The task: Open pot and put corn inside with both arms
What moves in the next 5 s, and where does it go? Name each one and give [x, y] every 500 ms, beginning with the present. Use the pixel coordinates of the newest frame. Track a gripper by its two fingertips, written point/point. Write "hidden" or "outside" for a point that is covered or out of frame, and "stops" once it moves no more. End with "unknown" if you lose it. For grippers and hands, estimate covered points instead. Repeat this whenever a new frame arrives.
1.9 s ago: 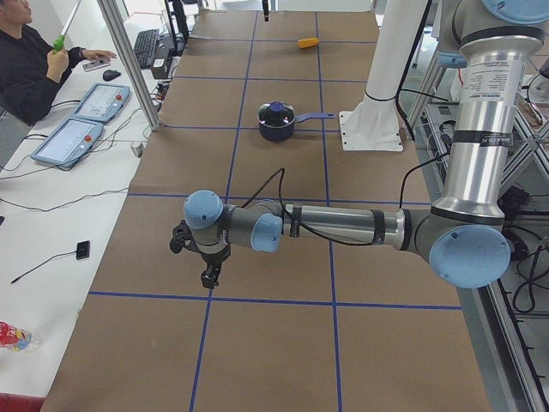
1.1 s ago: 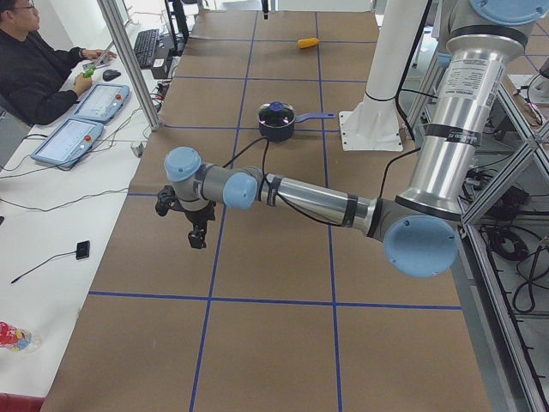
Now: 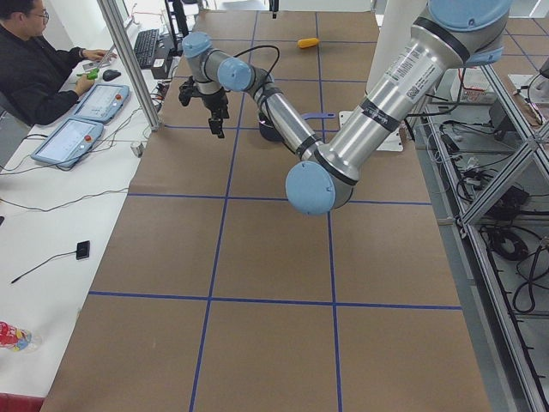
robot's left gripper: [230, 125]/[236, 108] [243, 113]/[248, 98] [249, 107]/[255, 92] [252, 109]/[257, 94] [252, 110]/[258, 95] [254, 112]/[259, 98] [259, 114]/[264, 100] stops
robot's right gripper: [280, 21]/[277, 14] [292, 28]/[288, 21] [300, 34]/[295, 27] [304, 38]/[298, 31] [308, 41]/[301, 35] [310, 42]/[302, 36] [311, 44]/[303, 38] [313, 45]/[305, 40] [313, 45]/[306, 41] [311, 45]/[306, 42] [308, 46]/[304, 43]

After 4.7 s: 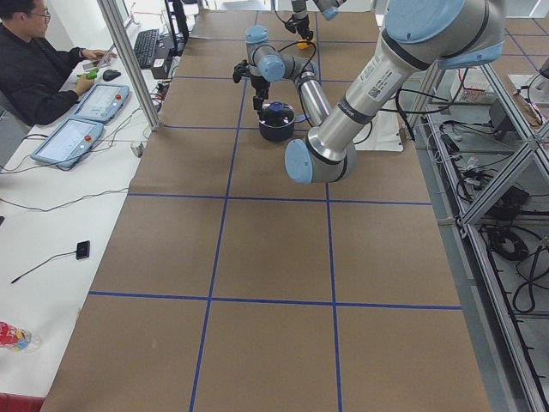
yellow corn cob: [306, 44] [301, 45] [295, 46] [290, 46] [286, 43] [283, 40] stops
robot's left gripper: [260, 115]/[266, 101] [261, 116]/[267, 101] [269, 113]/[275, 99] [274, 112]/[279, 99] [276, 113]/[282, 100] [277, 113]/[282, 101] [276, 114]/[281, 102] [275, 114]/[280, 102] [273, 114]/[277, 102] stops
robot's right gripper: [310, 45]/[306, 42] [306, 47]/[302, 45] [300, 50]/[296, 47] [290, 51]/[286, 49] stops

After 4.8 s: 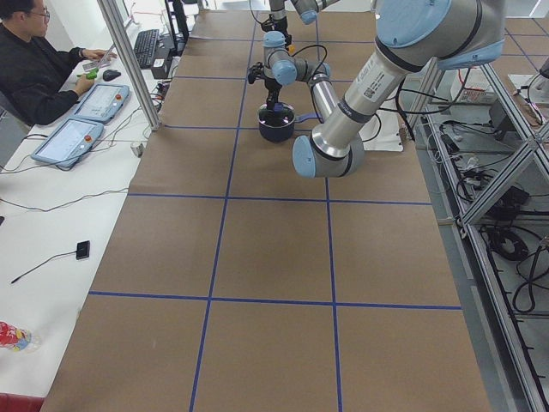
glass lid with blue knob: [276, 112] [275, 113] [273, 113] [272, 113] [264, 122] [255, 130] [248, 143] [241, 155] [236, 171] [237, 187] [241, 202]
yellow corn cob: [281, 41] [280, 43] [278, 44] [276, 45] [274, 54] [271, 63] [274, 77] [276, 92] hidden hidden hidden
robot's left gripper: [271, 114]/[275, 104] [272, 114]/[275, 106] [271, 113]/[274, 105] [266, 113]/[269, 104] [259, 119]/[262, 110] [249, 129]/[254, 120] [239, 141]/[244, 131] [233, 153]/[239, 143] [229, 169]/[236, 159] [229, 189]/[237, 178] [234, 208]/[243, 196]
robot's right gripper: [288, 52]/[284, 50] [288, 52]/[284, 50] [288, 52]/[284, 50] [282, 53]/[278, 51] [274, 55]/[269, 53] [273, 65]/[269, 63] [279, 79]/[276, 77] [281, 95]/[278, 92] [279, 104]/[275, 100] [281, 103]/[274, 96] [274, 97]/[268, 90]

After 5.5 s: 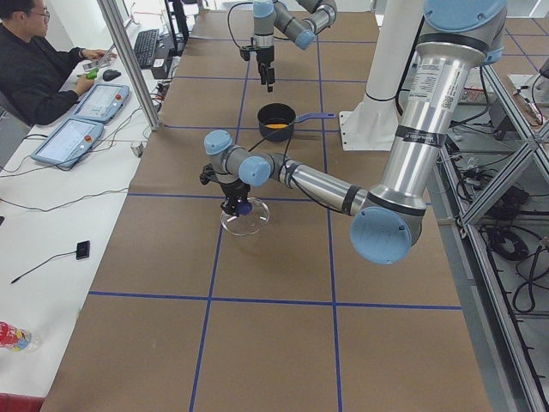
robot's left gripper: [237, 220]/[245, 208] [239, 220]/[247, 208] [241, 219]/[248, 207] [241, 221]/[249, 209] [241, 222]/[249, 210] [239, 224]/[250, 207] [235, 219]/[247, 200] [207, 220]/[220, 200] [195, 241]/[210, 218] [196, 262]/[212, 236] [202, 270]/[216, 242]
robot's right gripper: [268, 90]/[262, 83] [268, 88]/[261, 81] [267, 88]/[261, 81] [267, 87]/[260, 80] [267, 87]/[260, 80] [266, 87]/[259, 80] [260, 81]/[254, 74] [252, 67]/[247, 59] [249, 52]/[246, 44] [260, 26]/[259, 18] [273, 10]/[272, 3]

